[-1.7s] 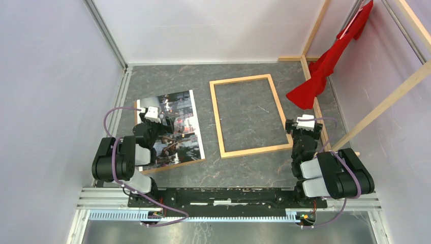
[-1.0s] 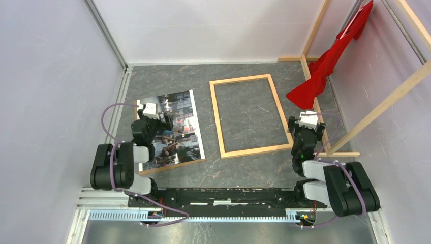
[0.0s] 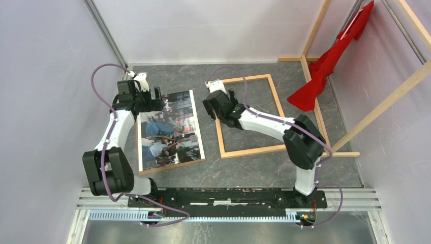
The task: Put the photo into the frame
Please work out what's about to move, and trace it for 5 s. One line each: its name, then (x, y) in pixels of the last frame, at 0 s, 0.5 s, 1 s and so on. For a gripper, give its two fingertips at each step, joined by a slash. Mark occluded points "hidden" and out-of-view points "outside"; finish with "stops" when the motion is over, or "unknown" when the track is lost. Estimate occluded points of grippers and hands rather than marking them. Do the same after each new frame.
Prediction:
wooden picture frame: (249, 115) (249, 115) (249, 115) (242, 113) (231, 110) (214, 106) (205, 108) (206, 107) (216, 105) (227, 103) (238, 105)
robot's left gripper: (147, 105)/(164, 104) (146, 108)/(163, 109) (146, 111)/(164, 112) (148, 112)/(165, 113) (156, 114)/(172, 116) (162, 105)/(178, 108) (168, 92)/(184, 96) (173, 85)/(190, 88) (182, 84)/(198, 88) (183, 84)/(200, 88) (181, 89)/(198, 93)
robot's right gripper: (215, 111)/(232, 104) (214, 123)/(228, 115) (212, 123)/(223, 118) (212, 123)/(216, 122) (200, 106)/(204, 106) (191, 94)/(194, 95) (187, 92)/(189, 95) (182, 86)/(192, 93) (197, 88)/(209, 89) (224, 80)/(229, 79) (256, 83)/(261, 83)

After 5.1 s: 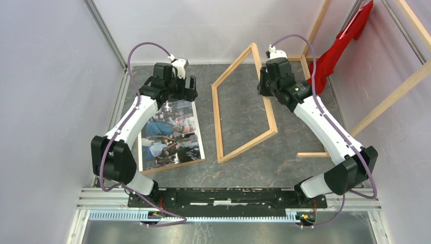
wooden picture frame: (240, 106) (238, 120) (236, 124) (238, 123) (239, 123) (239, 123) (239, 123) (239, 123) (242, 123) stops
robot's left gripper: (181, 91)/(197, 95) (173, 98)/(189, 102) (168, 103)/(185, 106) (166, 105)/(182, 109) (162, 108)/(178, 112) (140, 109)/(156, 110) (120, 119)/(137, 118) (118, 129)/(135, 129) (128, 126)/(145, 127) (133, 124)/(147, 125) (136, 124)/(149, 125)
robot's right gripper: (260, 87)/(265, 87) (270, 121)/(274, 121) (270, 123)/(273, 122) (269, 121)/(277, 119) (259, 112)/(276, 108) (221, 108)/(239, 104) (186, 123)/(201, 116) (188, 129)/(202, 122) (191, 128)/(207, 122) (186, 127)/(201, 123) (183, 128)/(196, 125)

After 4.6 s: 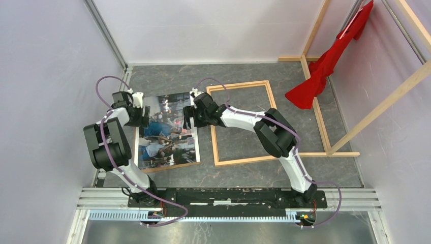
robot's left gripper: (134, 124)/(148, 125) (137, 124)/(149, 125) (138, 124)/(149, 125) (138, 124)/(149, 125) (138, 127)/(150, 128) (111, 124)/(129, 125) (119, 142)/(135, 143) stops
robot's right gripper: (184, 127)/(199, 124) (183, 128)/(196, 125) (183, 129)/(195, 126) (195, 142)/(210, 137) (196, 172)/(209, 169) (187, 177)/(201, 176) (183, 172)/(196, 173) (177, 170)/(189, 172) (172, 160)/(179, 162) (180, 159)/(189, 160) (183, 154)/(183, 154)

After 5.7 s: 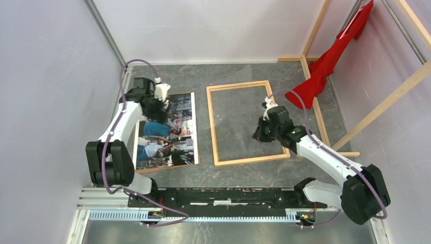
wooden picture frame: (244, 122) (244, 122) (244, 122) (240, 124) (230, 128) (227, 129) stops
clear plastic sheet: (229, 113) (243, 112) (247, 110) (243, 110) (236, 109) (231, 105) (223, 106) (220, 114) (224, 128) stops
robot's left gripper: (150, 114)/(166, 121) (184, 112)/(198, 120) (205, 115)/(218, 121) (204, 118)/(209, 121) (192, 119)/(198, 122) (182, 102)/(196, 109) (155, 106)/(171, 109) (151, 108)/(167, 111) stops
robot's right gripper: (253, 137)/(253, 137) (271, 133)/(271, 133) (273, 133)/(273, 133) (268, 134)/(268, 134) (260, 135)/(260, 135) (252, 125)/(252, 125) (237, 115)/(237, 115) (225, 119)/(225, 119) (238, 155)/(240, 154) (246, 164)/(258, 161) (247, 154)/(259, 153)

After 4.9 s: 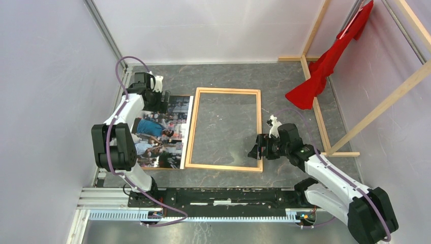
robot's left gripper: (152, 110)/(167, 112) (153, 111)/(168, 113) (153, 111)/(169, 113) (166, 118)/(181, 122) (170, 118)/(184, 123) stops
robot's right gripper: (248, 155)/(260, 154) (251, 155)/(262, 156) (253, 174)/(264, 176) (249, 174)/(258, 177) (246, 166)/(254, 170) (245, 154)/(254, 157) (240, 141)/(249, 143) (243, 136)/(252, 139) (246, 133)/(253, 136) (242, 124)/(250, 126) (245, 121)/(245, 121)

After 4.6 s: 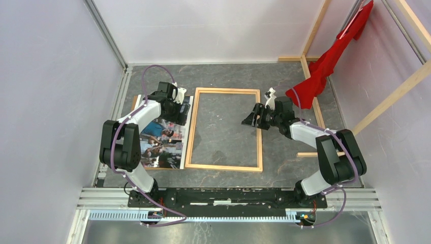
clear plastic sheet: (226, 127) (224, 124) (223, 122) (222, 119) (221, 117) (220, 116) (219, 118) (221, 120) (223, 124) (224, 125) (224, 127)
robot's right gripper: (242, 123)/(250, 125) (245, 120)/(245, 120) (242, 115)/(242, 115) (239, 110)/(239, 110) (239, 107)/(239, 107) (237, 105)/(237, 105) (233, 101)/(233, 101) (238, 111)/(238, 111) (243, 115)/(243, 115) (244, 118)/(244, 118) (246, 120)/(246, 120)

